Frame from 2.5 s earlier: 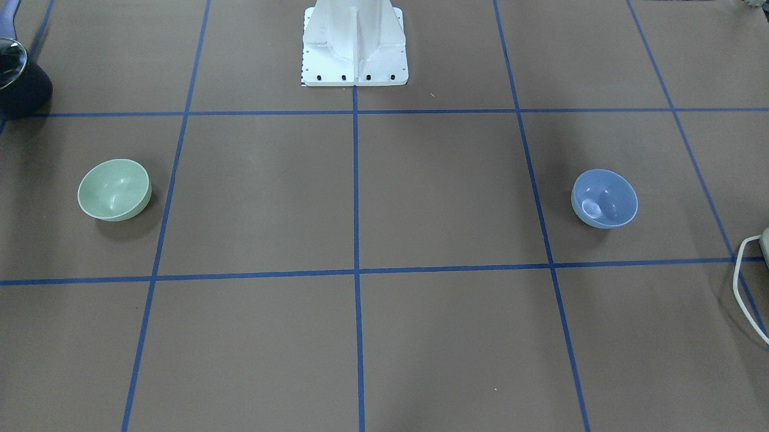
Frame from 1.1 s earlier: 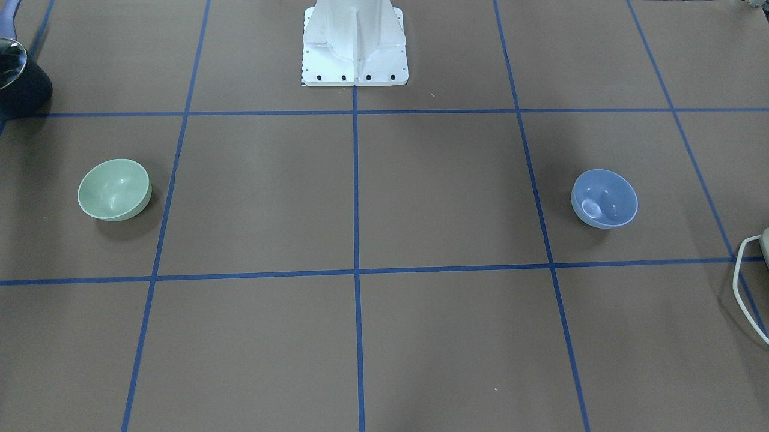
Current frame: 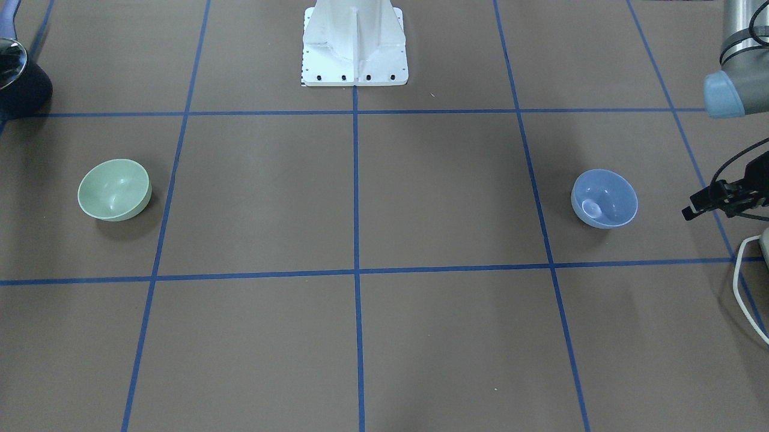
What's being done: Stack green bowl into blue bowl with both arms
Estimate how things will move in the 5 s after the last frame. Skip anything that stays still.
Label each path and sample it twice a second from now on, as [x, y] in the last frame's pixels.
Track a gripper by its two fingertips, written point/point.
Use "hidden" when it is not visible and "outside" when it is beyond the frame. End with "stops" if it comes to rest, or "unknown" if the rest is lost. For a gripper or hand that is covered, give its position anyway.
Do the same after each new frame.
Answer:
robot's left gripper: [724, 215]/[686, 216] [712, 213]/[673, 215] [678, 205]/[642, 205] [669, 202]/[634, 200] [670, 200]/[635, 196] [713, 202]/[676, 195] outside/[738, 193] outside/[763, 182] stops

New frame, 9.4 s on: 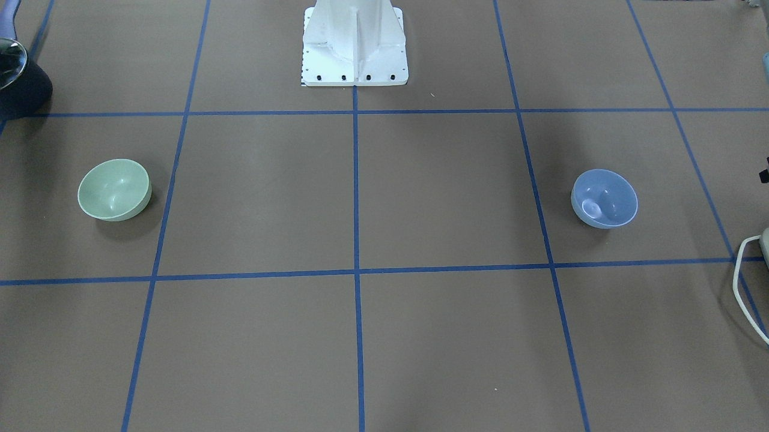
robot's left gripper: outside/[763, 180] outside/[760, 180] outside/[759, 181] outside/[758, 182] outside/[757, 182] [767, 192]/[726, 191] [711, 198]/[673, 198] [658, 196]/[623, 195] [656, 205]/[622, 203] [640, 205]/[614, 205] [623, 205]/[615, 205]
robot's right gripper: outside outside outside outside outside outside outside outside [9, 211]/outside [14, 208]/outside [17, 207]/outside

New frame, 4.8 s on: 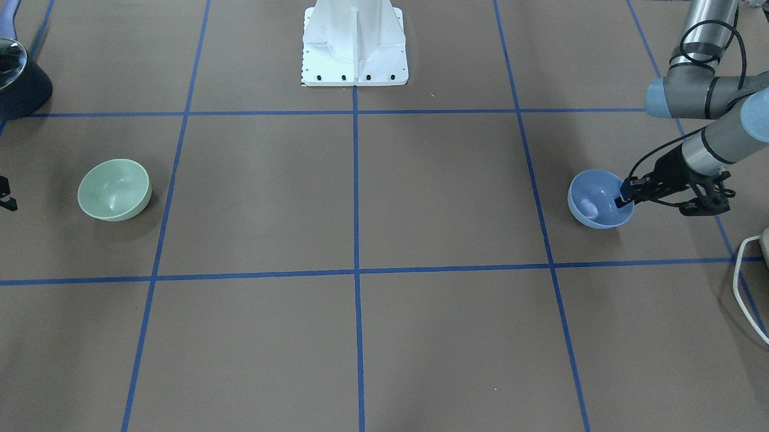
blue bowl: [601, 199] [594, 201] [562, 205] [502, 207] [431, 202] [380, 198] [359, 197] stops
robot's left gripper: [626, 205]/[615, 205] [618, 205]/[616, 205] [593, 204]/[592, 204] [515, 208]/[514, 208] [449, 201]/[447, 201] [406, 190]/[405, 190] [385, 192]/[384, 192] [385, 195]/[384, 195] [387, 192]/[375, 193] [406, 185]/[366, 188] [454, 206]/[412, 208]
robot's right gripper: [15, 207]/outside [19, 206]/outside [22, 206]/outside [31, 207]/outside [49, 200]/[5, 223] [68, 195]/[27, 218] [84, 192]/[45, 214] [85, 192]/[47, 214] [86, 192]/[47, 215] [94, 193]/[58, 214] [104, 196]/[73, 214]

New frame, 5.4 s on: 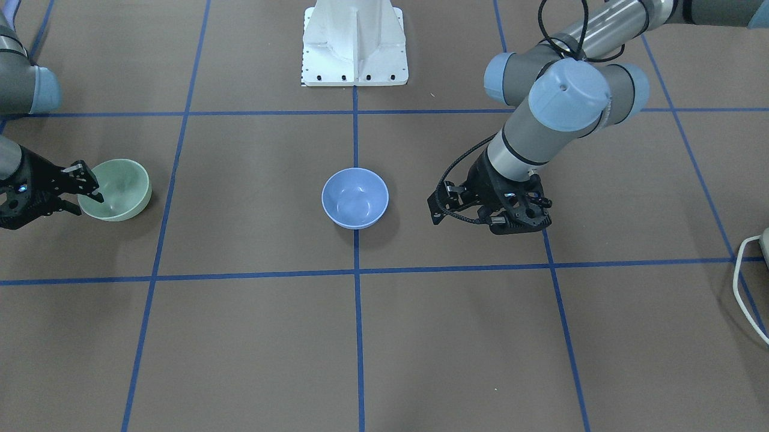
green bowl: [114, 190] [119, 190] [124, 190] [138, 192] [190, 199] [239, 199] [284, 192] [330, 185] [358, 182] stops
robot's left gripper: [477, 216]/[435, 219] [483, 219]/[440, 221] [484, 219]/[441, 222] [511, 224]/[468, 225] [568, 234]/[525, 231] [630, 239]/[586, 233] [668, 239]/[624, 232] [676, 236]/[632, 229] stops
robot's right gripper: [103, 199]/[81, 212] [103, 201]/[86, 211] [99, 207]/[97, 208] [106, 210]/[104, 212] [149, 220]/[147, 221] [221, 214]/[219, 215] [296, 199]/[294, 199] [327, 190]/[325, 190] [325, 190]/[323, 190] [326, 191]/[324, 191] [329, 200]/[327, 200]

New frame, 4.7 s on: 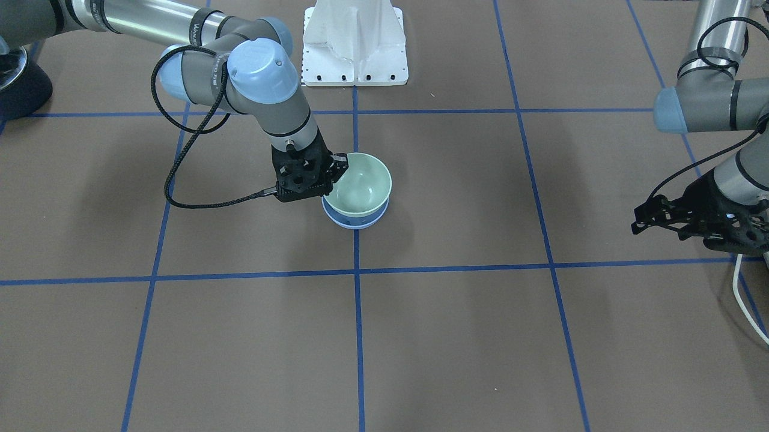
robot's left gripper: [677, 237]/[634, 230] [677, 237]/[634, 230] [677, 237]/[634, 231] [677, 237]/[634, 231] [677, 237]/[634, 231] [676, 238]/[633, 232] [686, 241]/[642, 235] [725, 246]/[679, 240] outside/[766, 237] outside outside
robot's right gripper: [327, 193]/[325, 194] [330, 200]/[328, 201] [328, 201]/[326, 202] [326, 202]/[324, 203] [326, 202]/[324, 203] [340, 199]/[307, 206] [321, 221]/[274, 228] [222, 247]/[170, 251] [69, 250]/[15, 251] outside outside

